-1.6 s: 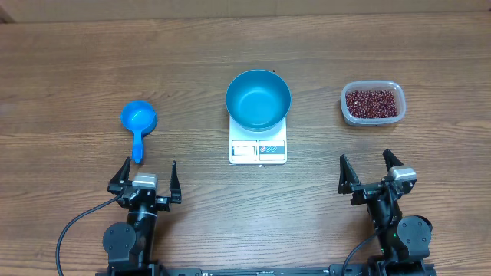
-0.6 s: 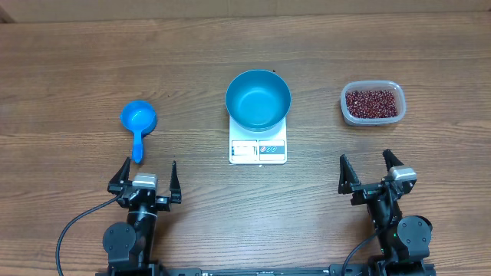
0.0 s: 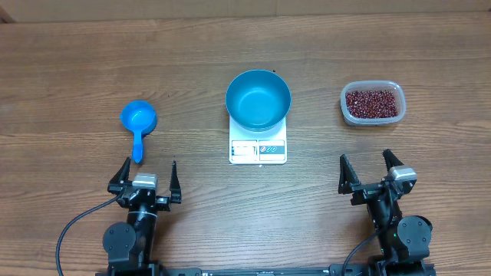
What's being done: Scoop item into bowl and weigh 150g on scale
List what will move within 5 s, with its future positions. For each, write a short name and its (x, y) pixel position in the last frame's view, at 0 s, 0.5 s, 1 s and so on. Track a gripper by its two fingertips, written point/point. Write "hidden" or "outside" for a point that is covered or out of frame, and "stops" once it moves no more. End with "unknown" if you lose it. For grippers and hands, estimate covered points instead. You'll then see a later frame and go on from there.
robot's left gripper: (131, 160)/(173, 163) (131, 160)/(173, 163) (131, 160)/(173, 163) (131, 160)/(173, 163) (131, 159)/(173, 163) (131, 151)/(174, 156) (134, 103)/(174, 107) (127, 88)/(167, 88) (100, 104)/(129, 94) (114, 105)/(134, 103) (123, 112)/(136, 111)

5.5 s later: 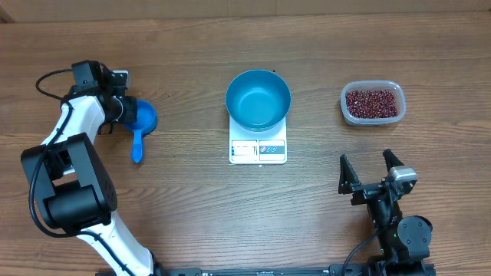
blue plastic scoop: (139, 125) (142, 116) (141, 102) (142, 88) (142, 89) (141, 86) (163, 86) (199, 88) (215, 89) (229, 90) (232, 90)
robot's left gripper: (126, 112)/(134, 112) (127, 112)/(127, 112) (125, 89)/(125, 89) (128, 98)/(129, 98) (129, 100)/(129, 100) (129, 98)/(129, 98) (141, 94)/(141, 94) (180, 102)/(180, 102) (198, 103)/(199, 103) (213, 103)/(213, 103) (217, 104)/(217, 104)
robot's right gripper: (345, 157)/(384, 151) (345, 157)/(384, 151) (345, 157)/(384, 151) (345, 157)/(384, 151) (336, 161)/(373, 152) (333, 155)/(369, 143) (295, 96)/(310, 88) (259, 86)/(270, 89) (246, 87)/(257, 91) (245, 88)/(252, 92) (247, 88)/(252, 90)

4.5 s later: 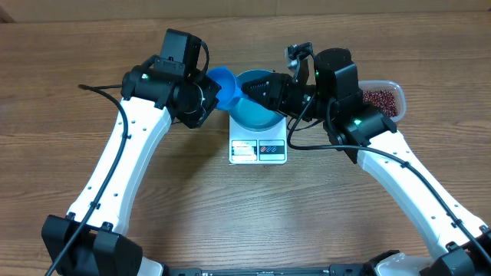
blue plastic scoop: (229, 90) (232, 90) (235, 90) (265, 83) (349, 71) (390, 77) stops
robot's left gripper: (213, 103)/(213, 103) (217, 104)/(217, 104) (221, 104)/(222, 104) (207, 120)/(229, 85) (248, 114)/(248, 114) (265, 151)/(265, 151) (260, 149)/(260, 149) stops
robot's right gripper: (245, 88)/(252, 92) (247, 88)/(252, 90) (249, 89)/(250, 89) (266, 79)/(266, 79) (407, 70)/(407, 70) (404, 83)/(404, 83) stops

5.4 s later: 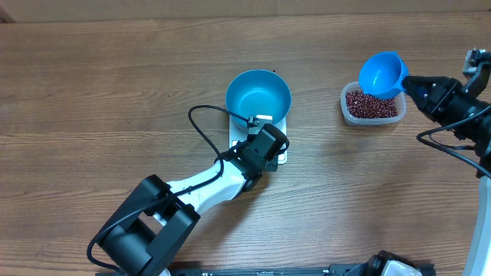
robot's left gripper: (262, 147)/(263, 147) (264, 146)/(264, 146) (263, 147)/(263, 147) (263, 147)/(263, 147) (274, 142)/(274, 143) (246, 147)/(247, 147) (221, 153)/(221, 153) (217, 155)/(220, 157) (208, 146)/(235, 172) stops
robot's right gripper: (405, 82)/(405, 82) (405, 82)/(405, 82) (405, 83)/(405, 83) (404, 83)/(404, 83) (405, 83)/(405, 83) (404, 83)/(404, 83) (405, 83)/(405, 83) (405, 84)/(405, 84) (405, 84)/(405, 84) (406, 84)/(406, 84) (405, 92)/(405, 92)

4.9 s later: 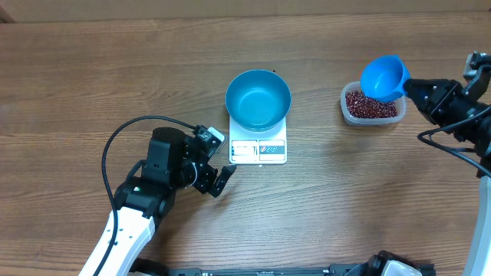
blue plastic scoop: (392, 80) (423, 73) (439, 86) (420, 87) (400, 89) (391, 94) (384, 100) (373, 100) (371, 100) (373, 99) (376, 99)
robot's right gripper: (406, 87)/(406, 87) (435, 71)/(435, 71) (445, 83)/(445, 83) (425, 82)/(425, 82) (399, 73)/(399, 73) (388, 86)/(388, 86) (374, 95)/(374, 95) (365, 97)/(365, 97) (367, 98)/(367, 98) (377, 98)/(377, 98) (388, 97)/(388, 97)

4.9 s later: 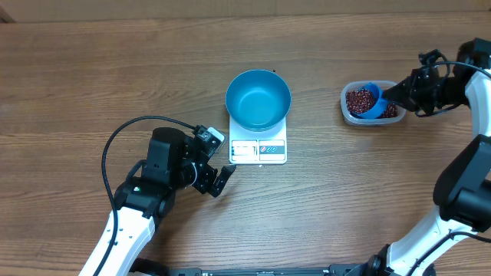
blue plastic scoop: (374, 99) (385, 98) (382, 94) (342, 86) (292, 88) (268, 93) (264, 94) hidden (272, 50) (372, 52) (397, 74)
robot's right gripper: (385, 97)/(385, 97) (406, 100)/(406, 100) (403, 93)/(403, 93) (359, 84)/(359, 84) (302, 82)/(302, 82) (275, 88)/(275, 88) (263, 93)/(263, 93) (261, 91)/(261, 91) (258, 81)/(258, 81) (386, 48)/(386, 48) (390, 81)/(390, 81)

